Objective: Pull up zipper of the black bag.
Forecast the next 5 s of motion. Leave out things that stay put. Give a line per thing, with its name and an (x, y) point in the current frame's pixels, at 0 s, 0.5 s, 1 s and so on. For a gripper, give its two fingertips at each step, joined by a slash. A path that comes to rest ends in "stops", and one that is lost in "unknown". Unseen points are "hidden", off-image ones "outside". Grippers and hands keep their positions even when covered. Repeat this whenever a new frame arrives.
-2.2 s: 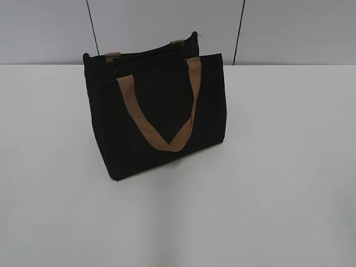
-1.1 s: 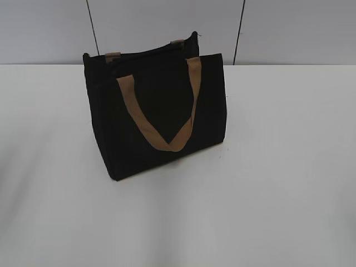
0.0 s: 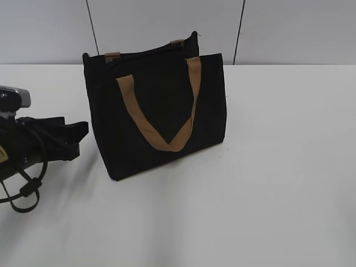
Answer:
robot's left gripper: (63, 120)/(83, 125) (82, 129)/(101, 136) (101, 126)/(116, 133) (112, 124)/(113, 125) (93, 107)/(95, 107) (52, 45)/(54, 46) (44, 33)/(46, 34) (47, 28)/(49, 29) (46, 72)/(48, 72) (51, 114)/(74, 122) (69, 115)/(94, 125)

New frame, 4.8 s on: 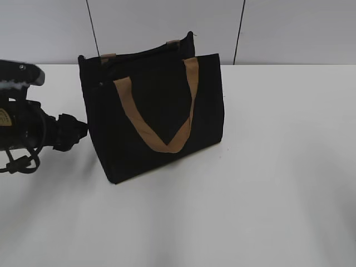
robot's left gripper: (56, 124)/(84, 130) (94, 134)/(111, 146) (103, 122)/(118, 131) (82, 99)/(83, 100) (60, 35)/(61, 35) (81, 13)/(82, 14) (89, 26)/(89, 26) stops
robot's right gripper: outside outside outside outside outside (266, 65)/(282, 43) (163, 54)/(172, 39) (113, 64)/(122, 49) (111, 57)/(118, 48) (107, 58)/(114, 49) (111, 52)/(111, 52)

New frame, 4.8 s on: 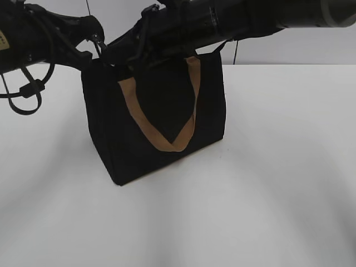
robot's left gripper: (89, 27)/(89, 27) (85, 52)/(85, 52) (76, 78)/(76, 79) (62, 83)/(62, 83) (47, 96)/(47, 97) (45, 99)/(46, 100) (45, 99)/(45, 100) (45, 100)/(46, 101) (29, 115)/(60, 124) outside/(7, 125) outside
robot's right gripper: (107, 55)/(110, 51) (115, 54)/(115, 54) (121, 55)/(121, 55) (121, 53)/(121, 53) (121, 53)/(121, 53) (136, 48)/(136, 48) (172, 38)/(172, 38) (192, 33)/(192, 33) (200, 33)/(217, 24) (251, 55)/(271, 47) (325, 49)/(348, 42)

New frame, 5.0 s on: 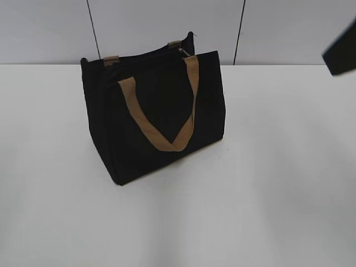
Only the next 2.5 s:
robot's right gripper: (337, 63)/outside outside stops

